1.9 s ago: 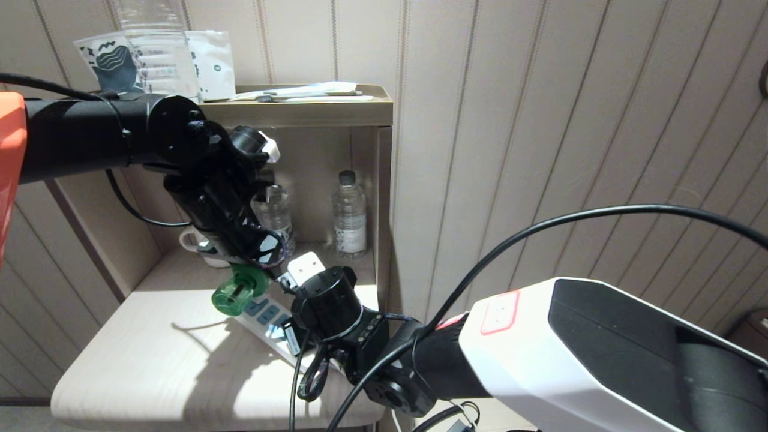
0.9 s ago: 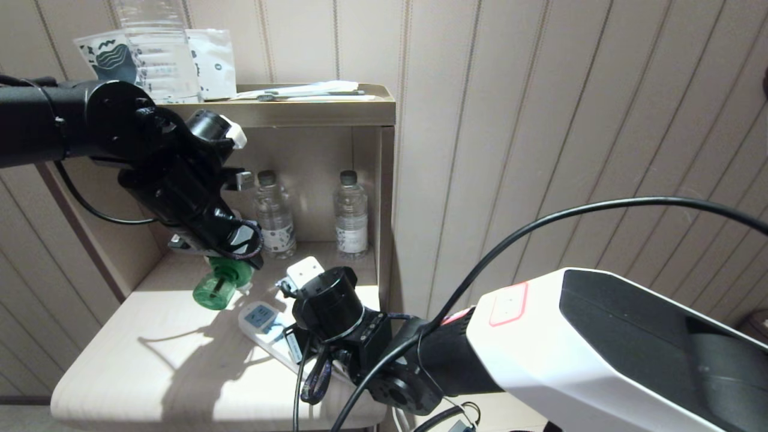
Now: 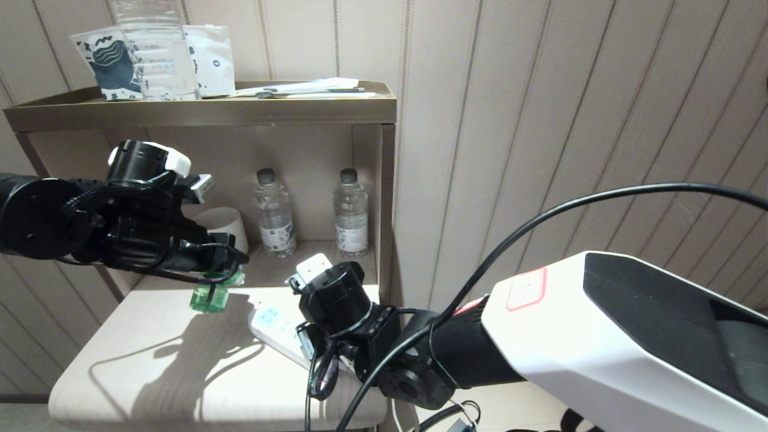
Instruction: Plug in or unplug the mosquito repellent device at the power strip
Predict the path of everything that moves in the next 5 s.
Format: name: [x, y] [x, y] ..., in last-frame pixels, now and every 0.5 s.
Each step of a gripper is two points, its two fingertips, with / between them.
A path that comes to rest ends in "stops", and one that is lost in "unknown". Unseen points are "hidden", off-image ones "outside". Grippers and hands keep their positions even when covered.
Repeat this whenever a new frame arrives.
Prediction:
green and white mosquito repellent device: [220, 281] [213, 294] [198, 311] [188, 323] [180, 327] [168, 327] [152, 322] [141, 312] [150, 319] [153, 299] [161, 300]
robot's left gripper: [218, 260]/[247, 260] [213, 271]/[243, 271] [199, 285]/[230, 285] [189, 297]/[220, 297] [180, 299]/[212, 298] [166, 294]/[200, 293] [144, 289]/[180, 287] [127, 282]/[167, 279] [138, 292]/[175, 289] [137, 272]/[174, 267] [147, 279]/[182, 273]
robot's right gripper: [323, 321]/[324, 320] [318, 298]/[319, 297] [337, 277]/[339, 276] [389, 261]/[391, 260] [441, 250]/[443, 249] [471, 249]/[474, 248] [479, 258]/[481, 257] [479, 260]/[481, 259] [477, 262]/[479, 261] [471, 268]/[472, 267] [467, 269]/[469, 268]

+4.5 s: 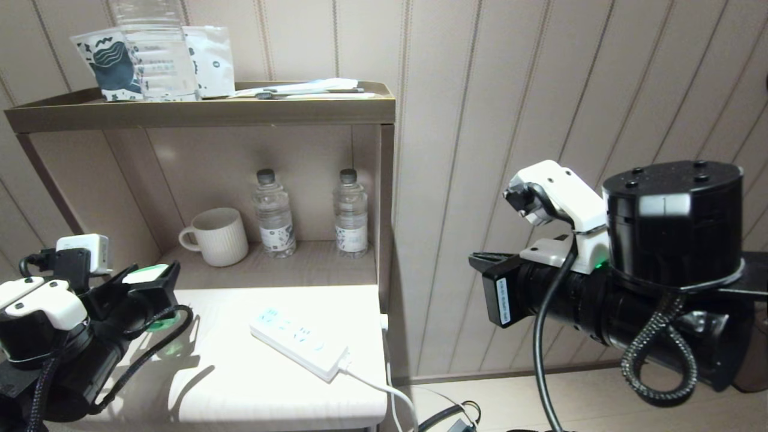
green and white mosquito repellent device: [154, 298] [161, 300] [169, 302] [174, 304] [173, 307] [176, 310] stops
robot's left gripper: [137, 272]/[175, 266] [147, 279]/[182, 273] [155, 280]/[189, 274] [157, 283]/[190, 277] [157, 290]/[190, 284] [165, 301]/[198, 296] [165, 306]/[199, 301] [167, 300]/[200, 295] [159, 300]/[207, 293] [149, 293]/[209, 284] [145, 283]/[182, 278]
robot's right gripper: [470, 268]/[472, 267] [467, 269]/[469, 269] [461, 272]/[463, 271] [452, 266]/[454, 266] [448, 267]/[450, 266] [447, 265]/[449, 264] stops

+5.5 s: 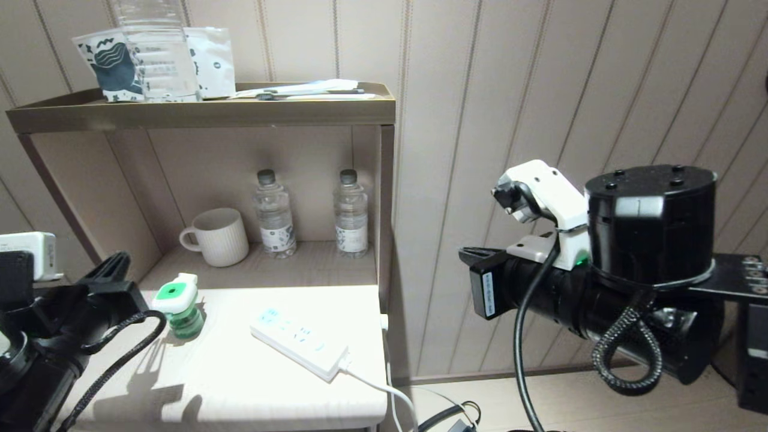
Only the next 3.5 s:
robot's left gripper: [122, 261]/[124, 260] [49, 240]/[52, 240] outside outside outside outside outside outside
robot's right gripper: [460, 262]/[462, 261] [544, 246]/[546, 245] [758, 316]/[762, 316] outside outside outside stops

